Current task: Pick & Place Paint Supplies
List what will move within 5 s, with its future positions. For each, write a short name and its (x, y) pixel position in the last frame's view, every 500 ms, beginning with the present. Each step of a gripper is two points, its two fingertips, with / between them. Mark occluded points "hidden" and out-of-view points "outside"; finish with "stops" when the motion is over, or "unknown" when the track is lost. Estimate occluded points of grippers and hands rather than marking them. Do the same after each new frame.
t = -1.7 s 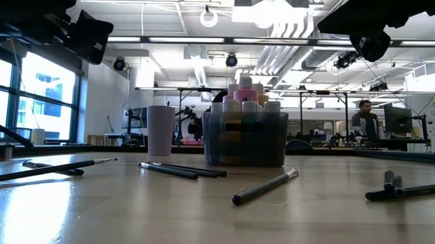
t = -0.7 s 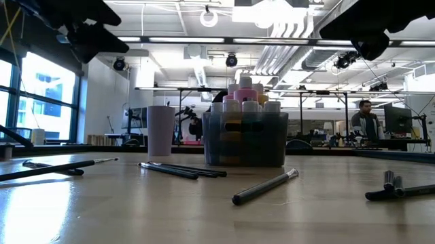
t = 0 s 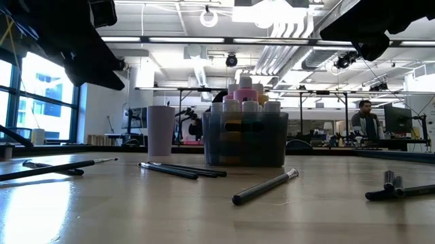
black paintbrush with silver ferrule: (265, 186) (265, 186) (265, 186) (265, 186) (265, 186) (265, 186) (263, 186) (257, 186) stops
robot's left gripper: (124, 86)/(119, 67) (115, 125)/(117, 113) (113, 155)/(121, 146) (123, 151)/(130, 140) (137, 139)/(144, 134) (120, 146)/(128, 142) (112, 165)/(120, 165) (113, 166)/(122, 167) (113, 167)/(121, 167) (115, 166)/(125, 166) (115, 166)/(125, 166)

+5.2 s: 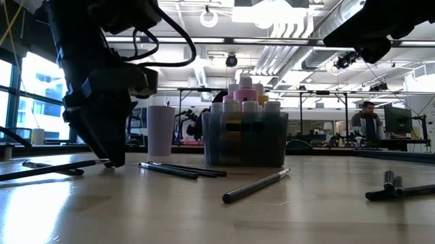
long black paintbrush: (53, 169) (53, 165) (59, 150) (101, 87) (130, 55) (144, 63) (162, 81) (165, 108) (163, 122) (161, 127) (161, 127)
robot's left gripper: (115, 166)/(124, 166) (115, 167)/(117, 167) (116, 164)/(116, 164) (157, 79)/(157, 79) (145, 13)/(145, 13) (169, 42)/(169, 42) (175, 62)/(175, 62) (181, 92)/(181, 92) (180, 97)/(181, 97) (176, 94)/(182, 95) (171, 68)/(175, 67)

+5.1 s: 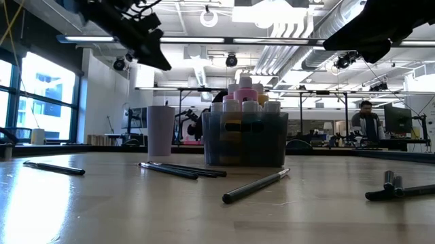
slim black paintbrush: (55, 167) (55, 167) (55, 167) (55, 167) (55, 167) (55, 167) (55, 167) (55, 167) (74, 165) (121, 89) (146, 63)
robot's left gripper: (167, 68)/(170, 68) (150, 75)/(150, 75) (99, 77)/(98, 76) (54, 111)/(47, 110) (51, 134)/(21, 134) (46, 150)/(23, 151) (36, 165)/(14, 167) (34, 166)/(25, 167) (26, 165)/(26, 165) (75, 107)/(75, 107) (129, 36)/(129, 36)
robot's right gripper: (323, 45)/(323, 46) (323, 45)/(323, 45) (323, 45)/(323, 45) (323, 45)/(323, 45) (324, 46)/(324, 47) (326, 48)/(326, 48) (326, 48)/(326, 48) (326, 48)/(326, 48) (326, 48)/(326, 48) (325, 42)/(325, 42) outside

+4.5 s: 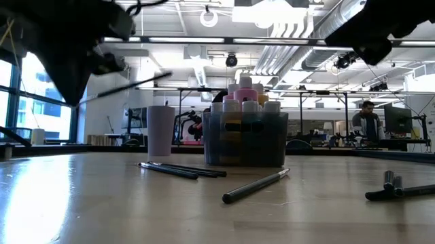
slim black paintbrush: (121, 89) (146, 63) (170, 38) (195, 13) (193, 8) (192, 5) (191, 4) (191, 4) (196, 4) (211, 11) hidden
robot's left gripper: (75, 107)/(75, 107) (129, 36)/(129, 36) (158, 31)/(158, 31) (155, 23)/(155, 23) (150, 13)/(150, 13) (148, 10)/(148, 10) (146, 5)/(146, 5) (145, 6)/(145, 6) (151, 4)/(151, 3) (161, 11)/outside (170, 25)/(168, 10)
robot's right gripper: (325, 42)/(325, 42) outside outside outside (219, 2)/outside outside (209, 12)/outside (209, 13)/(209, 6) (217, 16)/(217, 15) (223, 16)/(223, 16) (262, 13)/(262, 13)

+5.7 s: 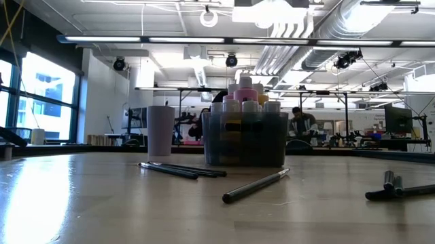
robot's right gripper: outside outside outside outside outside outside outside (218, 8)/(218, 8) (217, 5)/(217, 5) (217, 3)/(217, 3) (216, 1)/(217, 2)

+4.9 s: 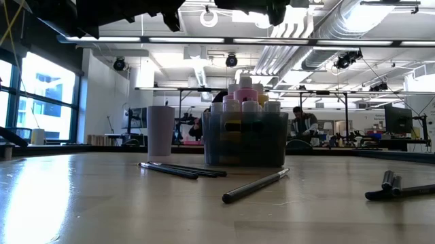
slim black paintbrush: hidden hidden (167, 52) (163, 70) (158, 93) (155, 114) (158, 127) stops
robot's left gripper: outside outside (171, 36)/(171, 36) (155, 63)/(156, 63) (155, 88)/(156, 87) (155, 97)/(157, 97) (158, 85)/(165, 83) (150, 62)/(156, 59) (130, 66)/(135, 62) (130, 28)/(127, 19) (121, 42)/(114, 32)
robot's right gripper: (216, 2)/(217, 2) outside outside outside outside outside outside outside outside outside outside

